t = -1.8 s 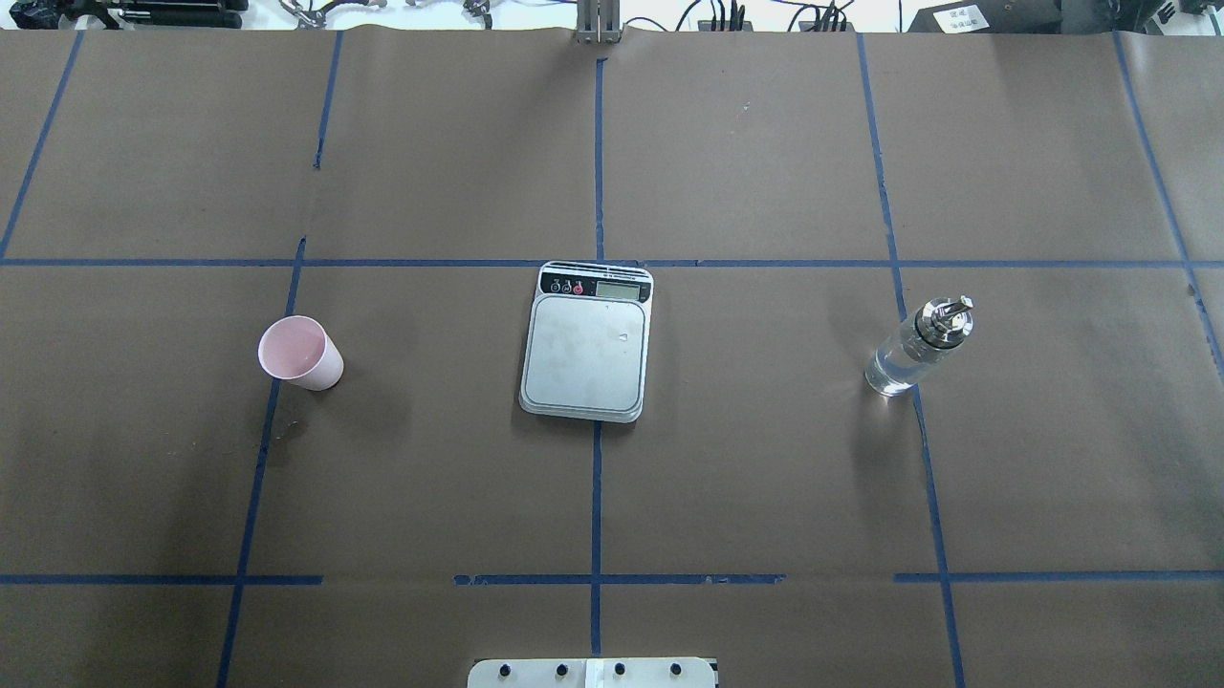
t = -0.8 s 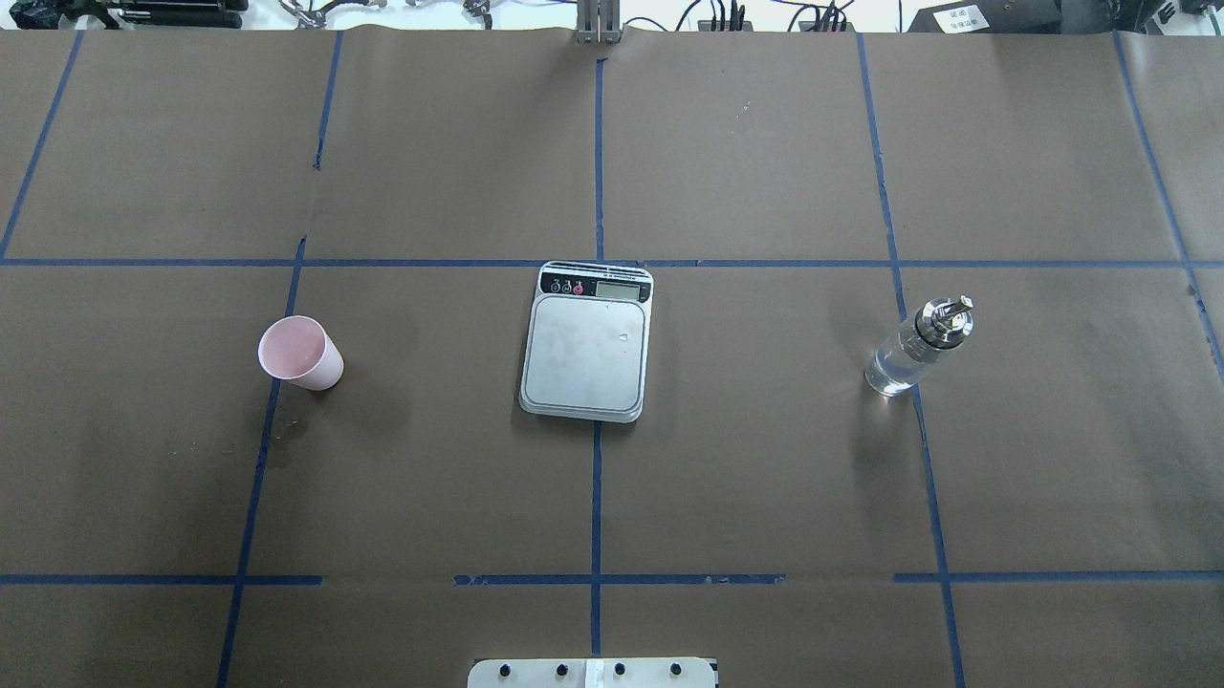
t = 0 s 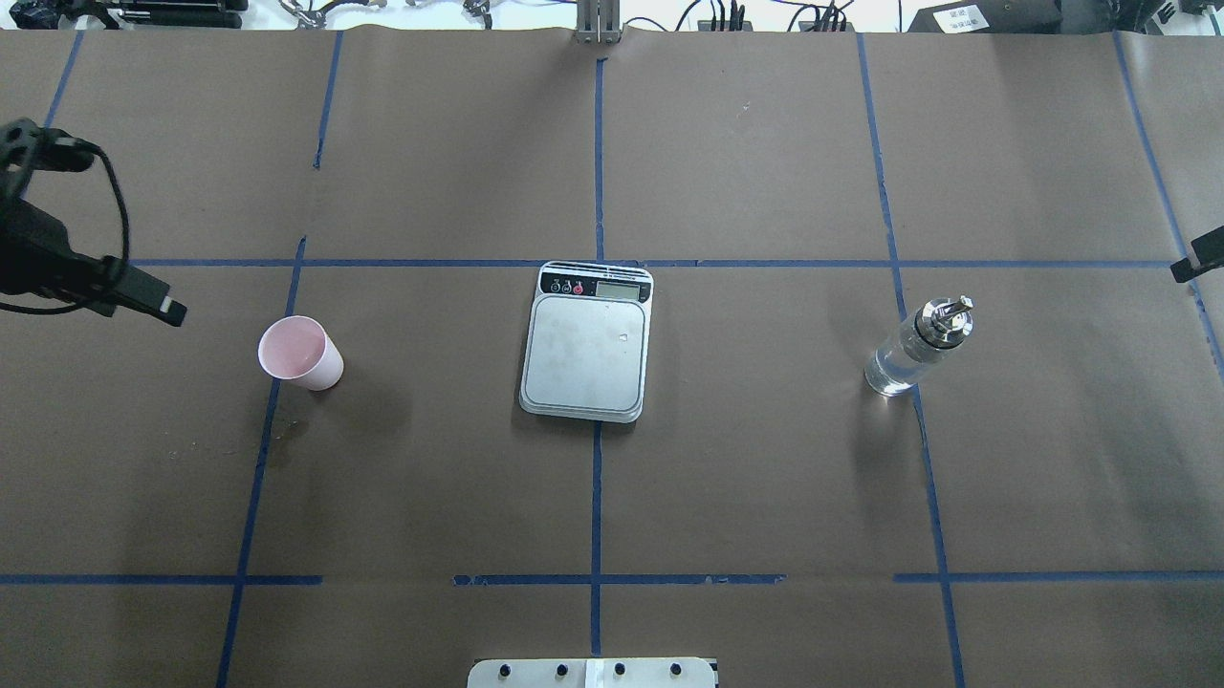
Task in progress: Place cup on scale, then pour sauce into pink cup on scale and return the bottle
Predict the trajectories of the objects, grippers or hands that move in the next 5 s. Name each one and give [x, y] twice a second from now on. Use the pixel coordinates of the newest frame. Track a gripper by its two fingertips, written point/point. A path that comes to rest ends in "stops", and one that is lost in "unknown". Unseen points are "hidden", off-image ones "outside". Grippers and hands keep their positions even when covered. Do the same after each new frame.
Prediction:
pink cup: [302, 354] [302, 354] [302, 354] [302, 354] [368, 338] [437, 322] [506, 306] [566, 314] [581, 323] stops
robot's left gripper: [110, 307]/[172, 317] [221, 345]/[283, 355] [225, 337]/[288, 347] [241, 337]/[295, 346] [272, 348]/[282, 349] [314, 332]/[316, 332] [464, 305]/[467, 305] [536, 316]/[538, 316] [549, 325]/[551, 325] [547, 323]/[563, 322] [503, 267]/[560, 261]
robot's right gripper: [1178, 276]/outside [1168, 277]/outside [1168, 279]/outside [1169, 279]/outside [1169, 280]/outside [1166, 278]/outside [1144, 272]/[1206, 270] [1129, 275]/[1190, 272] [1126, 276]/[1187, 273] [1114, 282]/[1174, 277] [1071, 309]/[1129, 300]

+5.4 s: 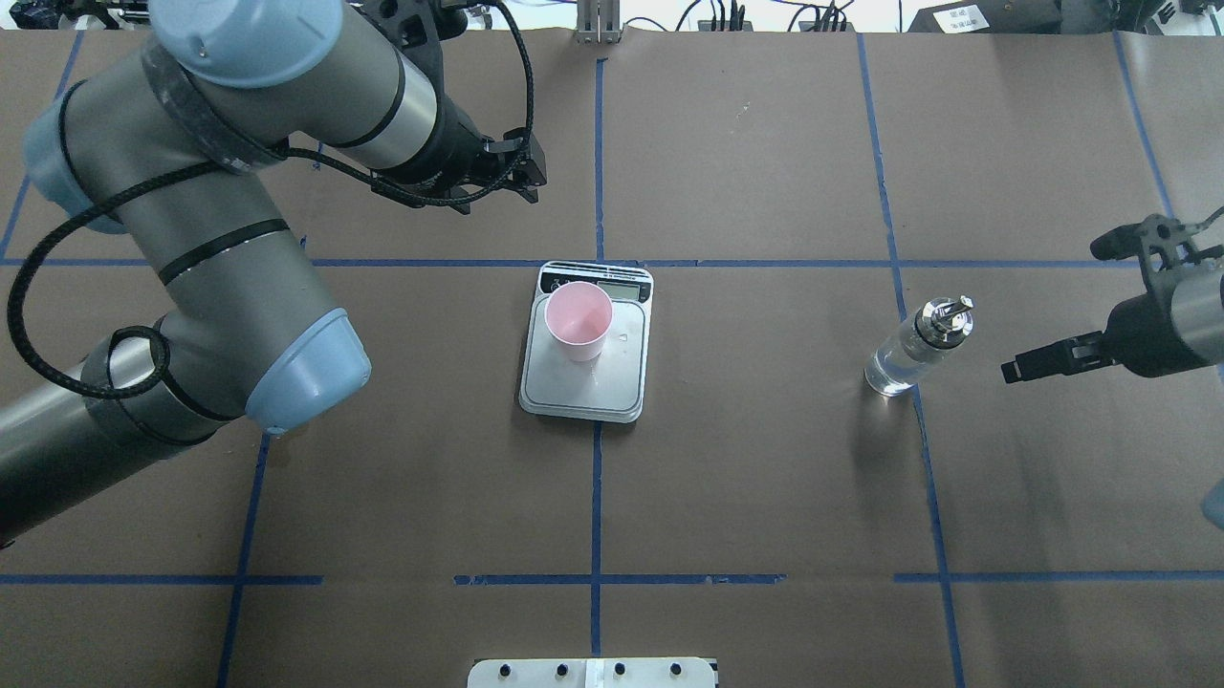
robot's left gripper: [470, 207]/[532, 196] [441, 198]/[504, 187] [412, 210]/[475, 199] stops
robot's right gripper: [1011, 370]/[1071, 357] [936, 408]/[999, 400] [895, 419]/[963, 417] [901, 394]/[972, 392] [890, 374]/[961, 374] [884, 367]/[953, 366] [883, 366]/[951, 365] [875, 367]/[942, 365] [878, 361]/[943, 357] [873, 356]/[932, 351] [872, 335]/[921, 330]

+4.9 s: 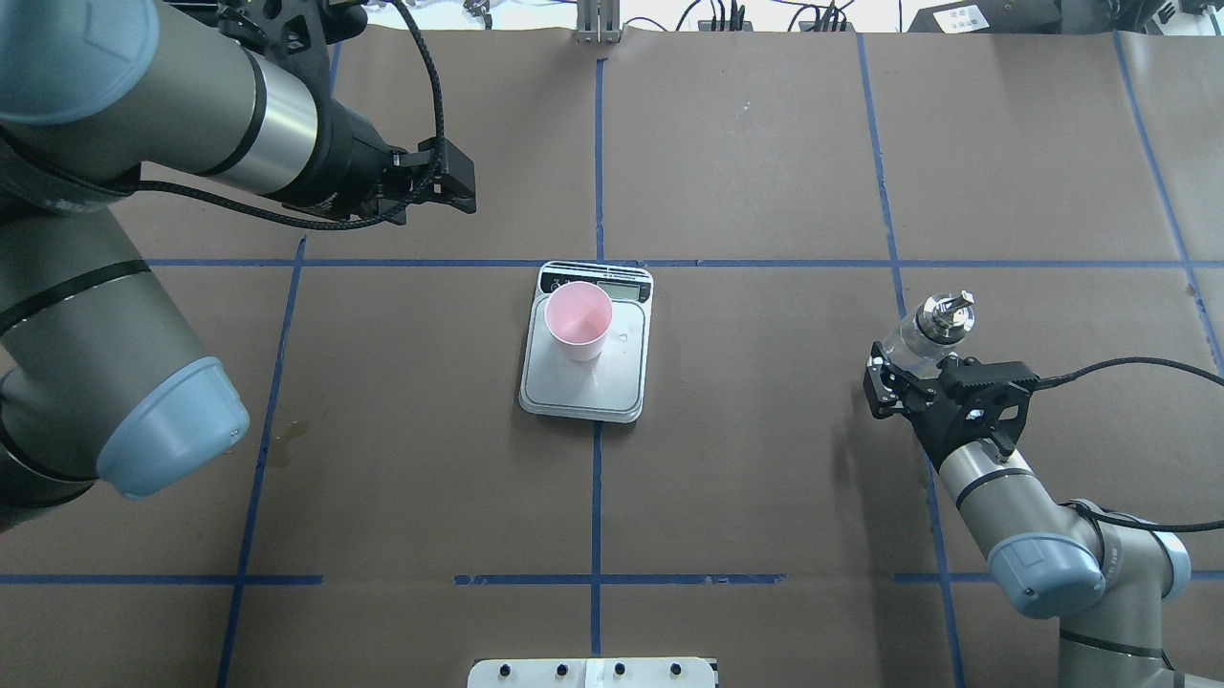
clear bottle with metal spout: [920, 342] [861, 314] [802, 286] [744, 258] [722, 253] [715, 262] [713, 283] [710, 296] [711, 289] [703, 281] [694, 273]
robot's left gripper: [405, 213]/[469, 202] [401, 215]/[465, 204] [354, 225]/[417, 221] [323, 227]/[386, 226] [301, 229]/[364, 232] [295, 231]/[358, 235] stops
robot's right gripper: [876, 345]/[925, 340] [844, 304]/[895, 296] [779, 289]/[830, 276] [723, 270]/[773, 253] [712, 273]/[761, 250] [727, 287]/[767, 256] [726, 302]/[756, 266] [728, 307]/[752, 271] [733, 297]/[754, 260] [734, 286]/[747, 248] [721, 277]/[728, 239]

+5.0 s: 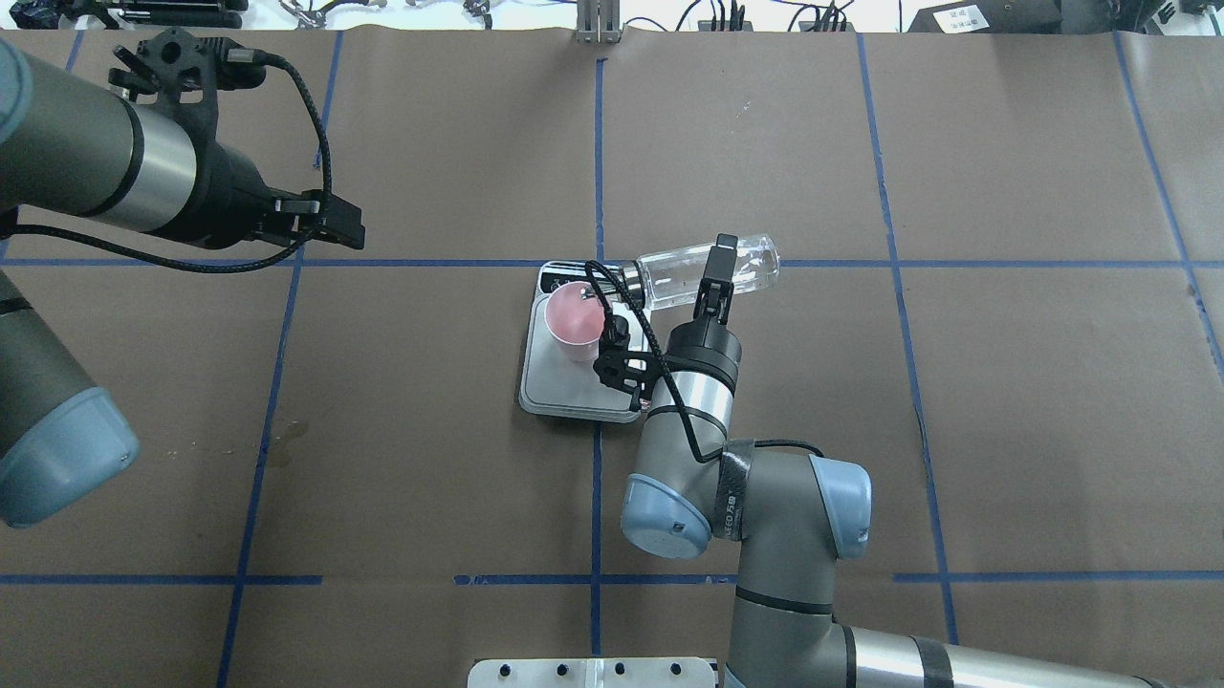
clear bottle with metal spout: [694, 273] [695, 262] [696, 251] [704, 238] [717, 227] [729, 225] [741, 232] [734, 238] [765, 264] [824, 282] [874, 297]
robot's right gripper: [721, 277]/[727, 239] [725, 265]/[725, 227] [728, 251]/[724, 212] [736, 236]/[728, 197] [750, 227]/[742, 186] [758, 224]/[754, 181] [765, 237]/[779, 193] [746, 254]/[785, 218] [734, 290]/[789, 276] [790, 299]/[842, 303] [845, 308]/[896, 314]

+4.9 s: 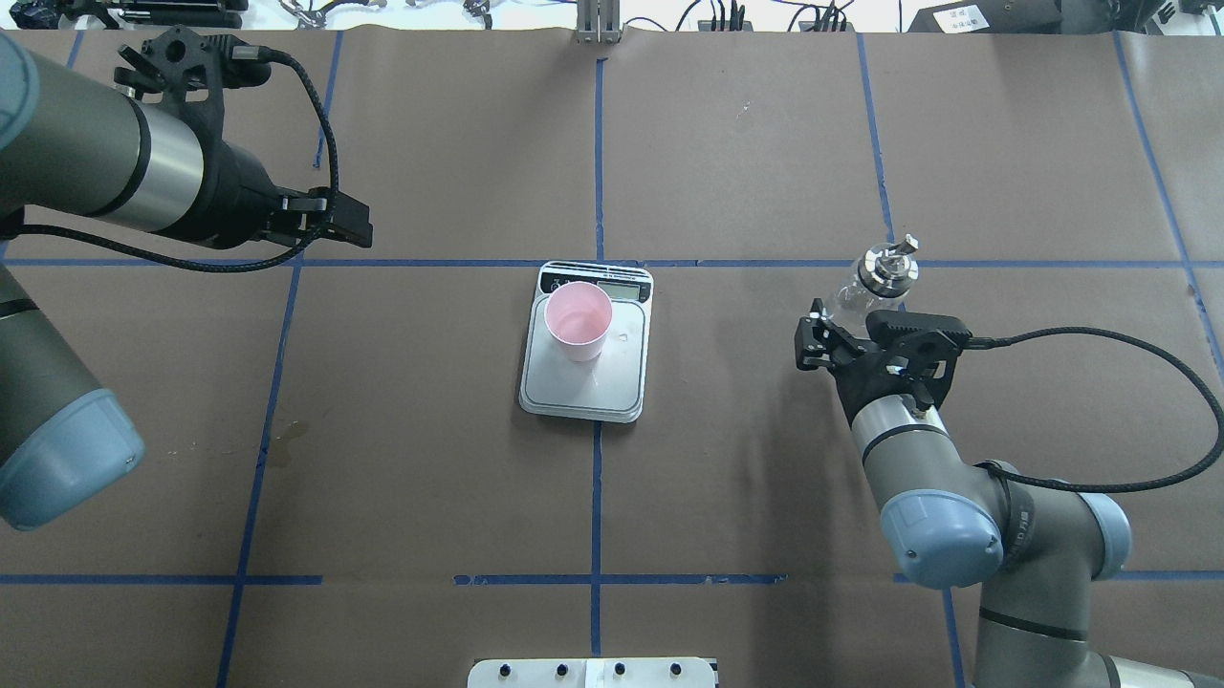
clear bottle with metal spout: [868, 294] [891, 305] [913, 315] [922, 326] [928, 341] [930, 346] [928, 348] stops
robot's right gripper: [836, 307]/[887, 312] [863, 309]/[913, 317] [876, 311]/[925, 318] [880, 320]/[930, 328] [888, 335]/[937, 343] [888, 340]/[937, 348] [886, 343]/[935, 350] [877, 351]/[943, 360] [871, 374]/[943, 382] [892, 419]/[967, 422] [954, 446]/[1030, 446]

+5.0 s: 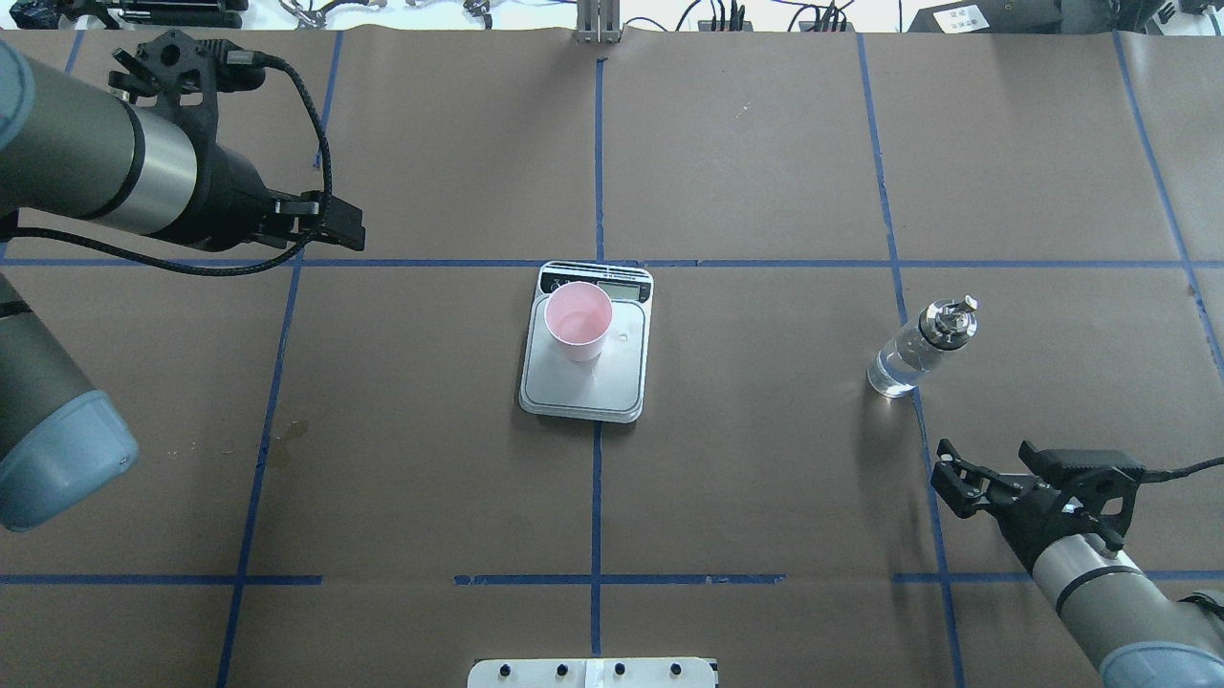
robot's left gripper: [282, 237]/[353, 241] [192, 214]/[262, 230] [48, 169]/[114, 196] outside outside outside outside outside outside outside outside
robot's right gripper: [955, 446]/[1030, 446] [1011, 428]/[1084, 422] [1150, 368]/[1218, 357] outside outside outside outside outside outside outside outside

